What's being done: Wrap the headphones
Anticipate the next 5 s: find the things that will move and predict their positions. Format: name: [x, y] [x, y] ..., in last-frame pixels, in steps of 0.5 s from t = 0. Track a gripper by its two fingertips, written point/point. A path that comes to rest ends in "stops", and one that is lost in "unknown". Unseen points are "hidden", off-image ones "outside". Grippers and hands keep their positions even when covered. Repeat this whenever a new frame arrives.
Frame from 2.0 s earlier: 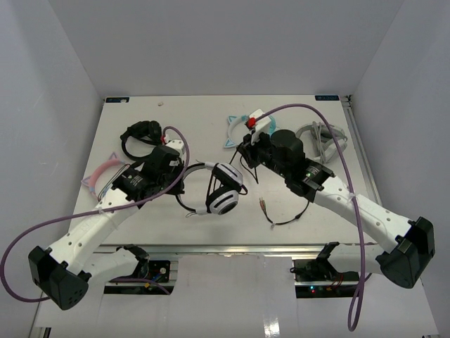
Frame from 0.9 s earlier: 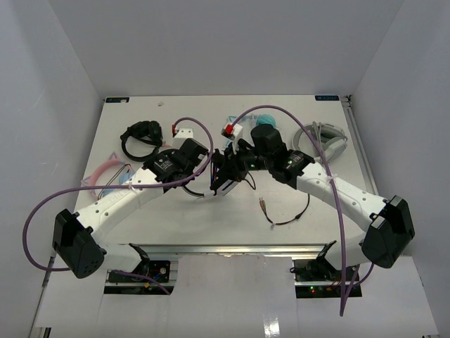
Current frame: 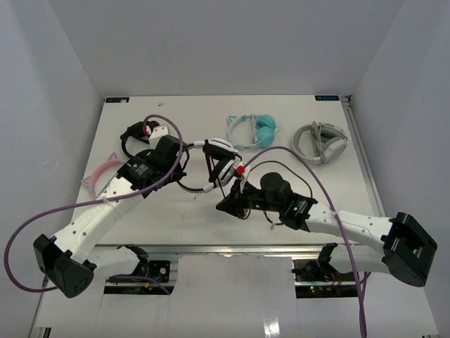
white and black headphones: [207, 166] [204, 161] [201, 159] [200, 165] [202, 178] [210, 196] [214, 203] [213, 192] [209, 179] [205, 171] [202, 163]
robot's left gripper: [176, 171]/[176, 171] [174, 172]/[174, 172] [174, 174]/[175, 174] [174, 177]/[174, 177] [179, 188]/[179, 188] [191, 198]/[191, 199] [190, 198]/[190, 198] [184, 181]/[184, 181] [174, 172]/[174, 172] [166, 167]/[166, 167] [162, 162]/[162, 162]
robot's right gripper: [216, 207]/[216, 207] [222, 210]/[223, 209] [220, 207]/[222, 205] [219, 195]/[219, 195] [224, 177]/[224, 177] [236, 159]/[237, 158] [240, 147]/[241, 147] [231, 140]/[231, 140] [228, 151]/[228, 151] [211, 155]/[211, 155] [204, 169]/[204, 167]

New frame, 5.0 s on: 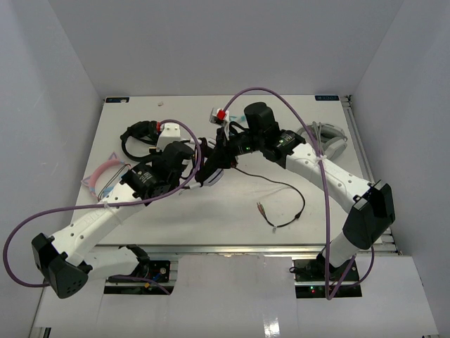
white and black headphones: [202, 163] [200, 158] [200, 156] [198, 156] [198, 155] [197, 152] [195, 152] [199, 171] [217, 213] [211, 221] [214, 220]
robot's left gripper: [163, 162]/[163, 162] [158, 161]/[159, 161] [160, 164]/[160, 164] [162, 169]/[162, 169] [164, 169]/[164, 168] [167, 167]/[167, 167] [164, 165]/[164, 165] [176, 174]/[176, 174] [194, 202]/[194, 202] [190, 205]/[190, 205] [192, 208]/[192, 208]
robot's right gripper: [204, 167]/[204, 165] [205, 176]/[205, 175] [204, 188]/[204, 188] [207, 183]/[207, 183] [208, 194]/[210, 191] [207, 193]/[210, 187] [215, 189]/[216, 188] [220, 186]/[220, 186] [222, 167]/[222, 167] [227, 166]/[227, 166] [238, 154]/[238, 153]

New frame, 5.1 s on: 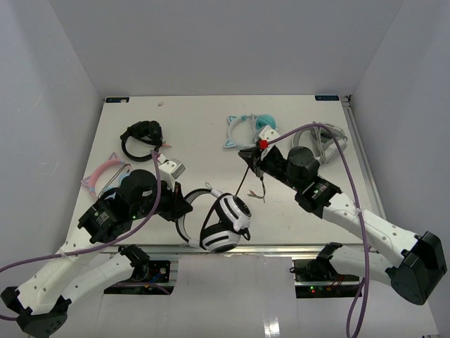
white and black headphones: [214, 220] [221, 200] [220, 192] [216, 184] [205, 175] [203, 166] [206, 158] [205, 153] stops
robot's left gripper: [192, 208]/[192, 208] [193, 192]/[193, 192] [192, 187]/[192, 187] [186, 173]/[186, 173] [172, 171]/[172, 171] [171, 167]/[171, 167] [171, 163]/[171, 163] stops
robot's right gripper: [239, 152]/[240, 150] [238, 144]/[238, 143] [230, 134]/[230, 134] [226, 137]/[227, 137] [219, 154]/[219, 154] [226, 185]/[226, 184] [222, 201]/[222, 201] [219, 195]/[220, 194] [219, 194]/[219, 194] [211, 205]/[211, 204] [211, 202]/[211, 202]

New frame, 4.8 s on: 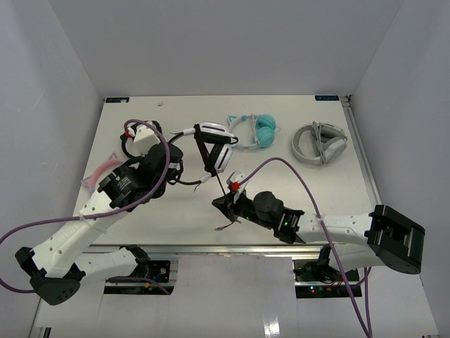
white and black headphones: [204, 153] [202, 150] [202, 150] [203, 152] [205, 154] [222, 186] [229, 201] [228, 202] [227, 206] stops
robot's left gripper: [169, 163]/[169, 163] [170, 162]/[171, 162] [170, 164]/[171, 164] [171, 164]/[171, 164] [175, 166]/[175, 166] [193, 178]/[193, 178] [206, 181]/[207, 182] [205, 176]/[205, 176] [210, 184]/[210, 185] stops
robot's right gripper: [212, 202]/[212, 201] [211, 204]/[213, 201] [211, 204]/[214, 199] [213, 206]/[217, 200] [217, 202]/[218, 202] [232, 186]/[232, 186] [244, 180]/[244, 180] [252, 185]/[254, 183] [252, 185]/[253, 184] [252, 188]/[254, 187] [253, 193]/[255, 192]

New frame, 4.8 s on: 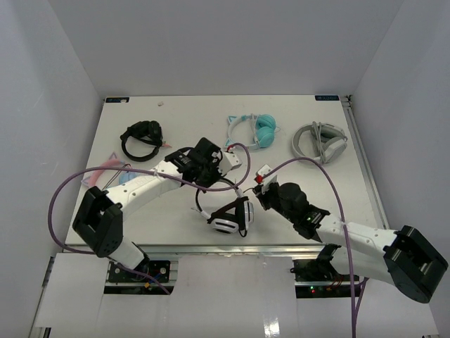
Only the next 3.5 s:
robot's left gripper: [209, 185]/[209, 185] [209, 185]/[209, 185] [207, 175]/[210, 179] [202, 159]/[213, 171] [200, 137]/[221, 151] [187, 177]/[208, 183] [184, 186]/[203, 192] [182, 186]/[202, 192]
robot's right gripper: [253, 189]/[255, 187] [253, 192]/[255, 191] [247, 184]/[252, 180] [252, 176]/[262, 171] [253, 164]/[270, 158] [261, 187]/[280, 179] [268, 188]/[287, 180] [267, 189]/[286, 181]

